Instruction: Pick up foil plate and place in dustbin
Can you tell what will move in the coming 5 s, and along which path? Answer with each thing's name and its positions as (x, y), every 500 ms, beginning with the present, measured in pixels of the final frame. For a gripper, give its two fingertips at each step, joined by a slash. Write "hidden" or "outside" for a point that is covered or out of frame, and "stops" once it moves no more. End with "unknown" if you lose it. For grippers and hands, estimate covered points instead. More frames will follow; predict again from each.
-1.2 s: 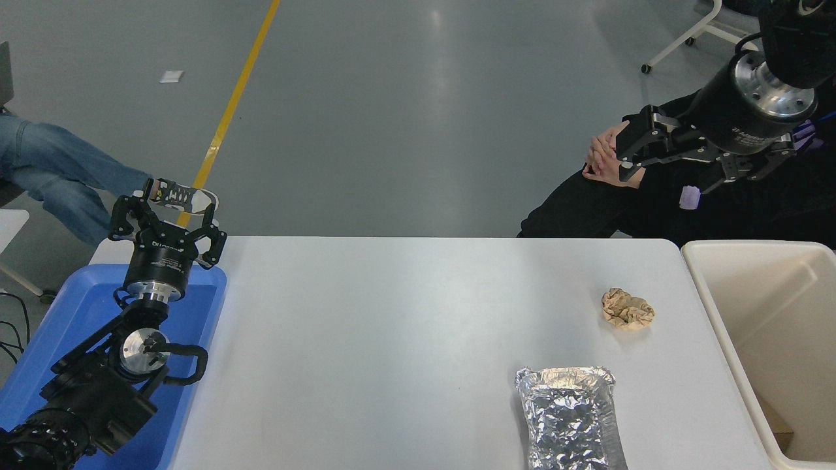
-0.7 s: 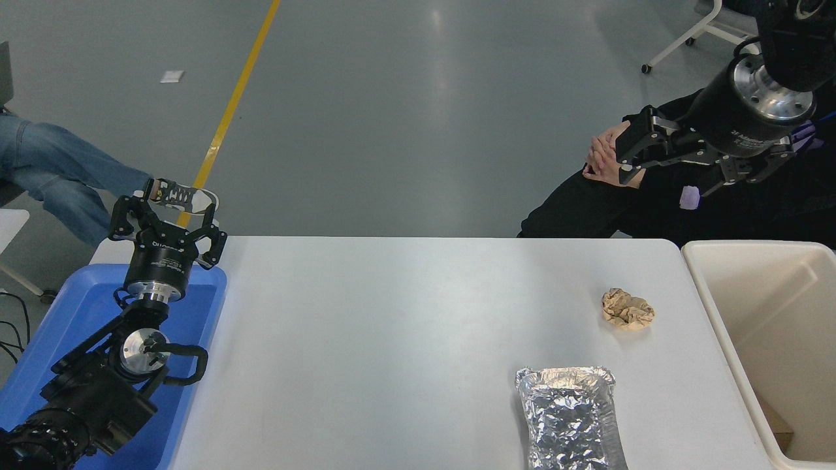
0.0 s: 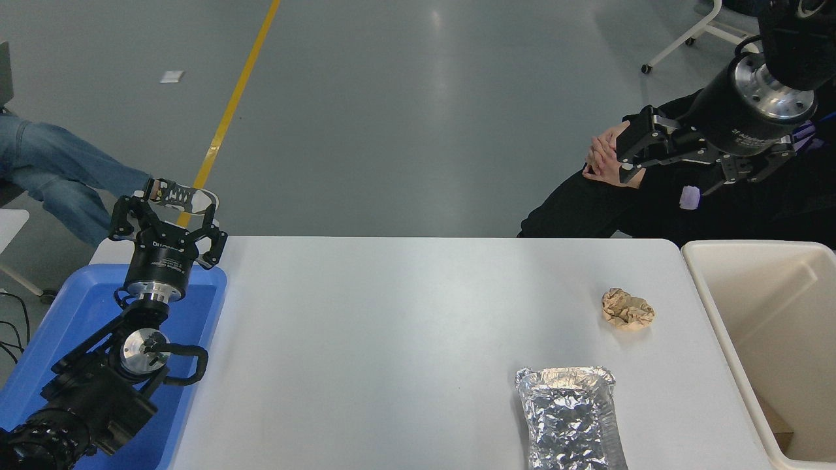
silver foil plate: (572, 426) (572, 426) (572, 426) (572, 426) (572, 426) (572, 426) (575, 425) (583, 424) (592, 401) (608, 325) (631, 238)
robot's right gripper: (629, 174)/(703, 186) (629, 231)/(700, 242) (616, 335)/(684, 348) (613, 424)/(678, 438) (606, 421)/(664, 437) (603, 430)/(631, 438) (613, 446)/(614, 447) (618, 451)/(618, 451) (641, 426)/(641, 426) (653, 323)/(653, 323) (677, 238)/(677, 238)

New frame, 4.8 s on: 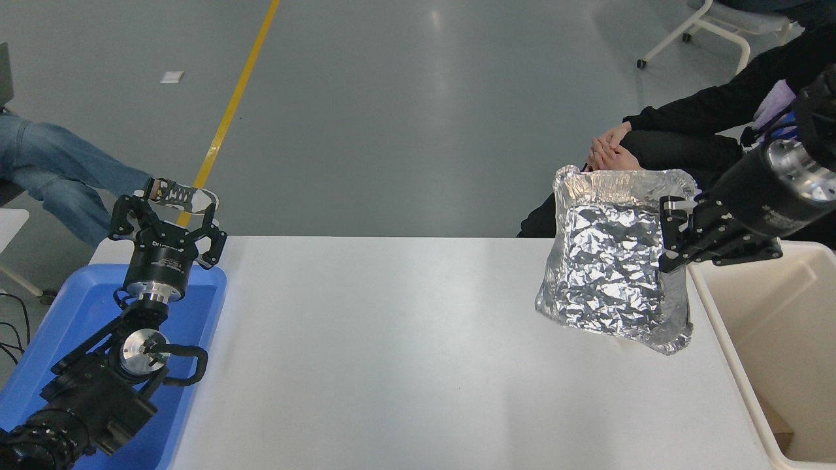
silver foil plate: (619, 256) (652, 207) (766, 135) (817, 198) (835, 268) (835, 289) (835, 301) (804, 336) (747, 385) stops
robot's right gripper: (670, 260)/(670, 260) (708, 215)/(708, 215) outside outside outside outside outside outside outside (783, 294)/outside (658, 250)/(727, 270)

